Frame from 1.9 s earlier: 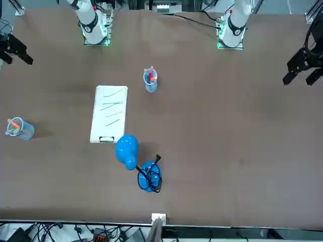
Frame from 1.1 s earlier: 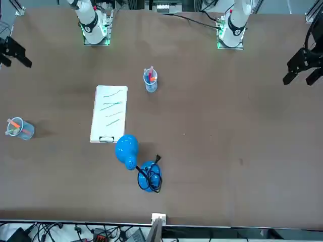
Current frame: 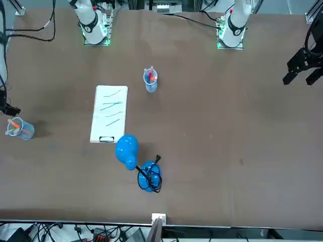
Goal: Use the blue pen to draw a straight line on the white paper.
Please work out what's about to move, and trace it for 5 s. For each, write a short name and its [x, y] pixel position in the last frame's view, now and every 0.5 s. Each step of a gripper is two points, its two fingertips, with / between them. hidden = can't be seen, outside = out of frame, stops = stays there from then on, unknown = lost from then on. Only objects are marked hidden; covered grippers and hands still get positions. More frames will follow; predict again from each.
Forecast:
left gripper: [19, 111]/[14, 114] [16, 123]/[11, 127] [20, 132]/[14, 138] [22, 135]/[15, 141] [22, 134]/[16, 139] [22, 133]/[17, 137] [22, 132]/[18, 135] [21, 132]/[19, 134] [21, 131]/[19, 133] [21, 130]/[18, 132] [17, 130]/[15, 132]

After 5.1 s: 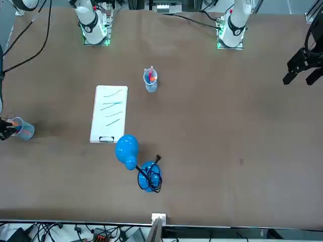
blue pen: [13, 128] [6, 125] [28, 117] [50, 110] [72, 102] [86, 109] [89, 115] [89, 116] [91, 114] [95, 112] [99, 110]
left gripper: [16, 130]/[14, 132] outside outside outside [74, 101]/[72, 103] [87, 108]/[85, 110] [90, 114]/[88, 116] [91, 116]/[89, 117] [93, 114]/[91, 116] [97, 112]/[95, 114] [101, 110]/[98, 112]

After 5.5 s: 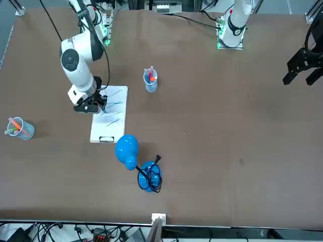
blue pen: [102, 108] [109, 105] [115, 102] [109, 98] [103, 94] [76, 98] [48, 103] [21, 107] [8, 117] [6, 121] [10, 121]
left gripper: [104, 108]/[102, 109] [111, 105]/[108, 107] [117, 102]/[114, 103] [111, 98]/[109, 100] [106, 94]/[103, 96] [78, 98]/[75, 100] [49, 102]/[47, 104] [21, 105]/[19, 108] [7, 115]/[6, 118] [6, 118]/[5, 121] [9, 118]/[8, 121]

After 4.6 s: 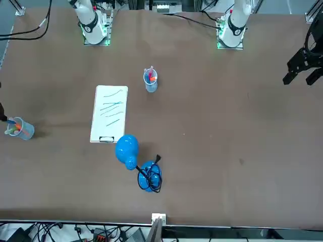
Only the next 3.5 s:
blue pen: [7, 121] [11, 121] [15, 125] [18, 129] stops
left gripper: [7, 118]/[6, 121] [10, 119]/[8, 121] [13, 119]/[11, 122] [16, 121]/[11, 122] [15, 115]/[4, 114] [22, 103]/[4, 104] [30, 84]/[8, 87] [30, 73]/[9, 75]

